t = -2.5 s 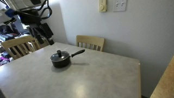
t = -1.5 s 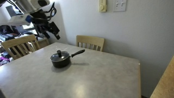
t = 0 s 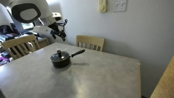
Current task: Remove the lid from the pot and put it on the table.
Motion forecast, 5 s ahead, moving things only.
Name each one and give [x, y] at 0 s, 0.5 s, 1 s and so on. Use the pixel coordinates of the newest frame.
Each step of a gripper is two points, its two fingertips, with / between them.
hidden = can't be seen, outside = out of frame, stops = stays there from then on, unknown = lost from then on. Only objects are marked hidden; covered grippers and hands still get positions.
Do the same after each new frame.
gripper: [64, 40]/[56, 39] [64, 41]/[54, 41] [63, 43]/[51, 44] [64, 46]/[53, 48] [65, 47]/[54, 48] [65, 47]/[55, 48] [66, 48]/[56, 50] [65, 49]/[56, 51] [65, 51]/[55, 53] [65, 52]/[55, 53] [63, 53]/[58, 54]

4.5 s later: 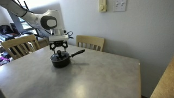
glass lid with black knob: [60, 56] [60, 56] [61, 56] [61, 55] [59, 52] [59, 51] [59, 51] [61, 51] [70, 55] [76, 60] [82, 67]
gripper: [65, 52]/[55, 53] [63, 53]/[58, 54] [62, 53]/[58, 54] [62, 53]/[58, 54] [61, 49]/[57, 50] [59, 46]/[55, 47] [59, 46]/[55, 46] [63, 47]/[58, 48] [71, 50]/[66, 51] [79, 55]/[74, 57] [84, 62]/[80, 64]

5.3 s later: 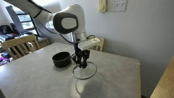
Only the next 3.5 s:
glass lid with black knob: [85, 70] [85, 75] [85, 78] stops
gripper: [85, 65]/[81, 68] [85, 70]/[81, 73] [85, 73]/[82, 76] [86, 73]/[82, 76] [86, 73]/[82, 76] [89, 68]/[81, 74] [88, 58]/[80, 63] [86, 50]/[77, 55]

